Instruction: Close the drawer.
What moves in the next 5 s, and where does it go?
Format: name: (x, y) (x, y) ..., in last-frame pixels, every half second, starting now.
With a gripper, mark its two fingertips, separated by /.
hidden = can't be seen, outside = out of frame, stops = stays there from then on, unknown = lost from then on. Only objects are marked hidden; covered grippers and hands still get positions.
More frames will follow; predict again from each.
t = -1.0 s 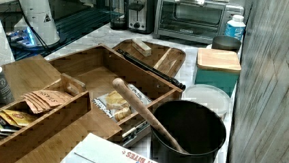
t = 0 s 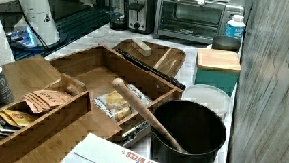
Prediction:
wooden drawer with black handle: (113, 87) (113, 87) (113, 87) (113, 87) (113, 87) (112, 88) (111, 89) (108, 90) (97, 95) (80, 104) (64, 113)
wrapped pastry packet: (121, 103) (121, 103) (121, 103) (121, 103) (121, 103) (120, 104) (119, 105) (116, 106) (104, 111) hidden hidden
black robot gripper: outside outside (163, 49)/(166, 50) (164, 52)/(167, 53) (166, 58)/(169, 59) (162, 64)/(165, 65) (156, 69)/(159, 70) (150, 73)/(153, 75) (140, 78)/(143, 79) (124, 85)/(127, 86) (109, 90)/(112, 92)

